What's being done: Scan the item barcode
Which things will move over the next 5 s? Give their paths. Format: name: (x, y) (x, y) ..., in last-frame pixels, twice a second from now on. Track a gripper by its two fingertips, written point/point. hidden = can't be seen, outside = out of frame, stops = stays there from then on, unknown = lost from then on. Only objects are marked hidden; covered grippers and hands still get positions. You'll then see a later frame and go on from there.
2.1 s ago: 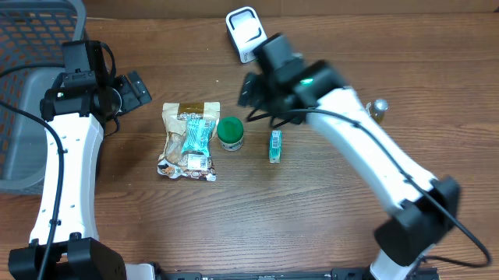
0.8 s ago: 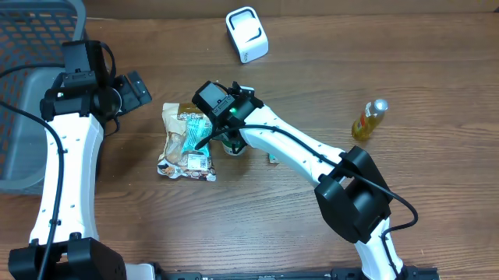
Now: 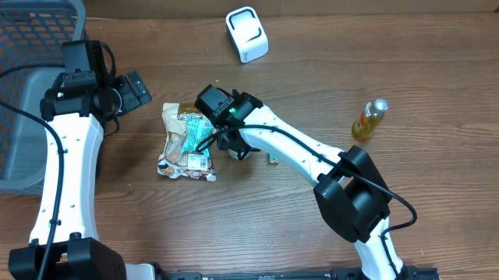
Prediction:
robot's right gripper: (233, 142)/(252, 143) (226, 146)/(258, 139) (233, 146)/(258, 147) (232, 145)/(255, 143) (224, 145)/(255, 135) (222, 134)/(258, 133) (223, 137)/(256, 137) (223, 137)/(255, 138) (225, 140)/(255, 140) (230, 144)/(256, 144) (229, 143)/(256, 143)

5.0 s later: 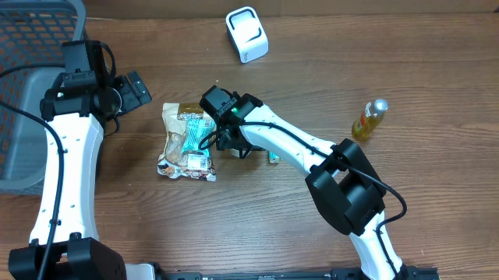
white jar with green lid: (241, 141) (241, 141) (241, 141) (241, 141) (243, 142) (251, 149) (246, 164) (242, 170) (237, 172) (233, 173) (231, 173)
robot's right gripper: (229, 143)/(256, 143) (228, 142)/(255, 142) (229, 143)/(256, 143) (229, 143)/(256, 143) (233, 144)/(255, 144) (244, 145)/(266, 149) (236, 163)/(258, 169) (230, 170)/(253, 178) (223, 171)/(245, 181) stops

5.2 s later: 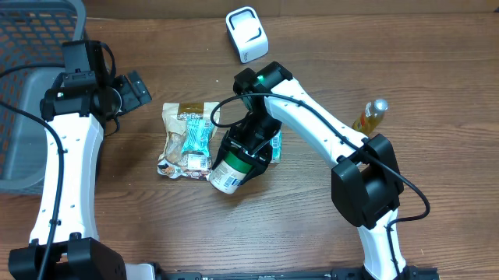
white jar with green lid: (231, 173) (228, 169) hidden hidden hidden hidden (239, 17) (241, 15) (241, 12) (242, 10) hidden
robot's right gripper: (218, 171)/(240, 182) (216, 171)/(238, 183) (228, 141)/(249, 146) (236, 77)/(257, 82) (238, 42)/(261, 44) (233, 38)/(254, 38) (233, 22)/(253, 22) (235, 16)/(254, 17) (235, 13)/(254, 15) (236, 13)/(254, 15) (257, 42)/(278, 45)

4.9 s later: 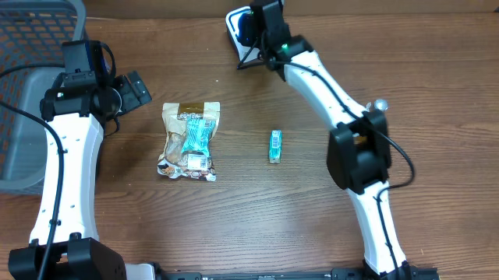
white jar with green lid: hidden hidden (321, 124) (322, 124) (322, 123) (326, 125) (334, 128) stops
robot's right gripper: (248, 28)/(268, 31) (298, 105)/(320, 106) (311, 125)/(334, 126) (309, 119)/(340, 121) (286, 95)/(315, 97) (304, 114)/(304, 114) (318, 126)/(318, 126) (304, 116)/(305, 116) (299, 117)/(299, 117) (302, 136)/(302, 136) (302, 138)/(302, 138)

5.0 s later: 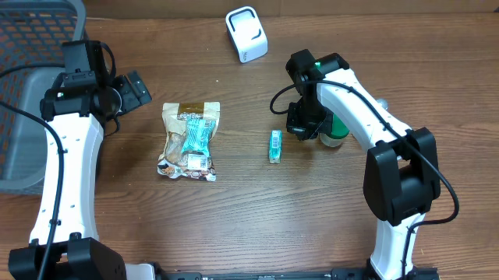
small teal tissue pack: (275, 146) (275, 146) (275, 146) (275, 146) (275, 146) (275, 146) (275, 146) (267, 147) (260, 147) stops
robot's right gripper: (302, 138)/(302, 138) (301, 140)/(301, 140) (299, 143)/(299, 143) (290, 144)/(290, 144) (278, 146)/(278, 146) (277, 129)/(277, 129) (288, 133)/(288, 133) (285, 148)/(285, 148) (264, 149)/(277, 152) (261, 141)/(274, 143) (263, 146)/(275, 148)

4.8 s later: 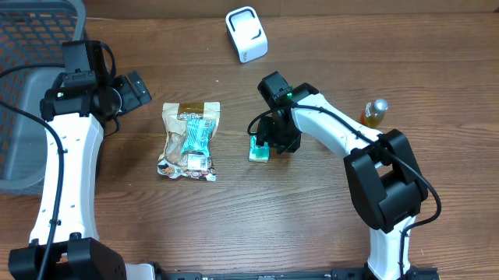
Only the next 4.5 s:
small teal tissue pack: (260, 147) (262, 147) (263, 146) (258, 147) (255, 147) (255, 150) (247, 148) (242, 146) (244, 148) (248, 150)
robot's right gripper: (261, 145)/(279, 148) (265, 146)/(274, 148) (266, 145)/(275, 147) (262, 145)/(268, 146) (259, 146)/(264, 147) (262, 148)/(262, 148) (257, 143)/(257, 143) (248, 143)/(248, 143) (251, 145)/(251, 145) (254, 151)/(254, 151)

